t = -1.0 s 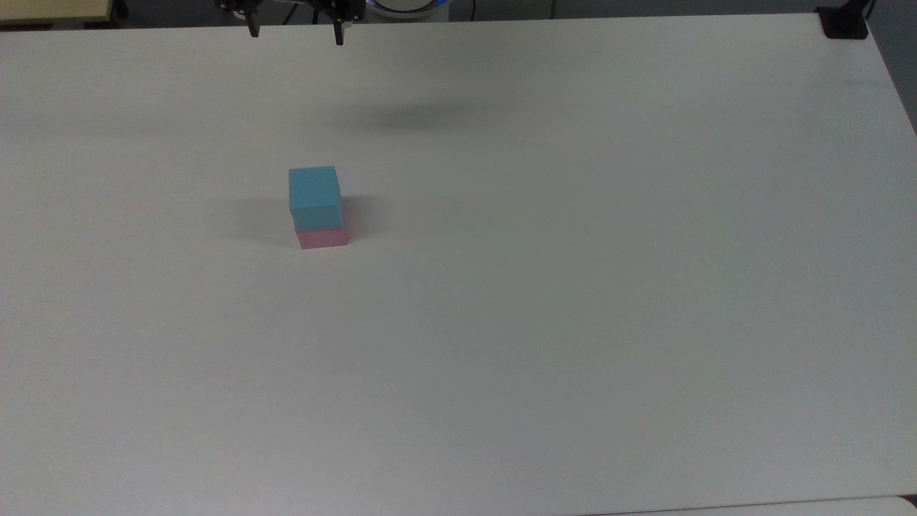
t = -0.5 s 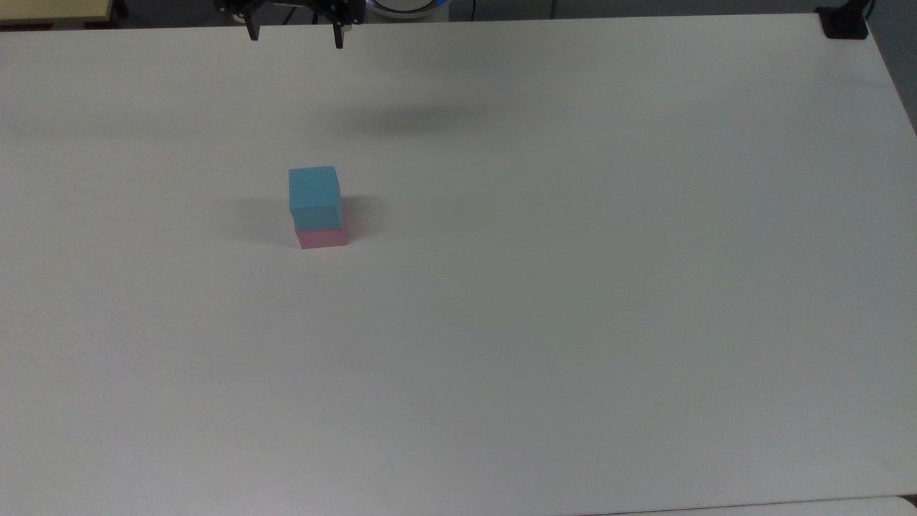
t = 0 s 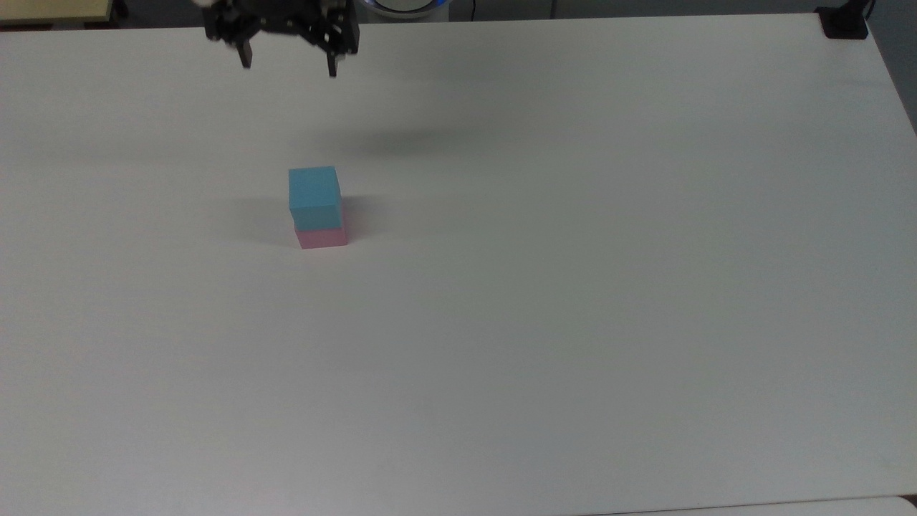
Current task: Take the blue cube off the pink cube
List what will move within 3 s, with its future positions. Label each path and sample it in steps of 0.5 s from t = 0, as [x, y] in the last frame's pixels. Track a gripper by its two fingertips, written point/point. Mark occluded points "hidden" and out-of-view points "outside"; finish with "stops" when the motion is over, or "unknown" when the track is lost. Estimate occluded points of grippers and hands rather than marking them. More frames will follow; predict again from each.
blue cube: [315, 198] [315, 198] [315, 196] [308, 173] [431, 118] [490, 122] [489, 131]
gripper: [253, 65]/[329, 74] [254, 173]/[324, 174] [283, 201]/[344, 198] [289, 180]/[332, 179] [407, 123]/[446, 118] [469, 126]/[504, 122] [463, 137]/[510, 134]

